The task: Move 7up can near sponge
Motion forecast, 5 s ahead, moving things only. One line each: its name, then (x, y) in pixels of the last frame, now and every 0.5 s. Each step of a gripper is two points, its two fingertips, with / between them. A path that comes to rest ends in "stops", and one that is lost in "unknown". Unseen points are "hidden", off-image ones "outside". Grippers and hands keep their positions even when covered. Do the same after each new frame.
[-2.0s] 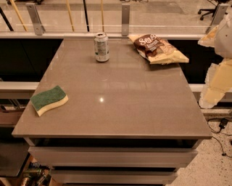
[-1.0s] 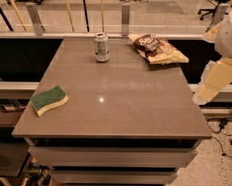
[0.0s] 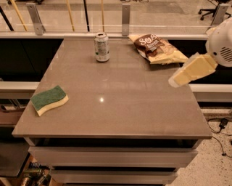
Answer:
robot gripper with yellow fingers: (171, 83)/(207, 32) (160, 73)/(198, 29) (151, 63)/(187, 24) (149, 62)/(186, 23) (138, 57)/(175, 24) (126, 52)/(160, 26) (115, 47)/(149, 27) (109, 45)/(140, 28) (103, 45)/(132, 29) (97, 46)/(126, 32) (92, 48)/(121, 34)

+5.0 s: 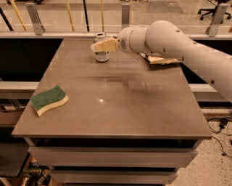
silver 7up can: (102, 47) (102, 47) (102, 47) (102, 47) (102, 47) (100, 48) (99, 48) (98, 48) (99, 49) (100, 51) (100, 55)
robot gripper with yellow fingers: (92, 48)/(121, 34) (88, 48)/(116, 36) (87, 48)/(113, 36) (87, 47)/(112, 36) (90, 45)/(106, 37) (91, 44)/(102, 39) (91, 44)/(100, 39) (90, 44)/(100, 39) (90, 44)/(100, 39) (90, 47)/(101, 42) (90, 51)/(101, 45)

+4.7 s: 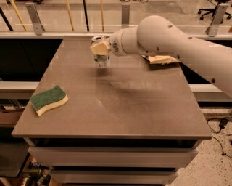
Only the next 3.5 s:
silver 7up can: (101, 52) (100, 56) (95, 61) (88, 67) (80, 75) (75, 79) (74, 80) (73, 80)
robot gripper with yellow fingers: (91, 48)/(101, 43) (90, 53)/(101, 47) (84, 58)/(96, 51) (77, 65)/(88, 57) (68, 74)/(80, 66) (63, 79)/(75, 70) (62, 80)/(74, 71) (61, 80)/(73, 71)

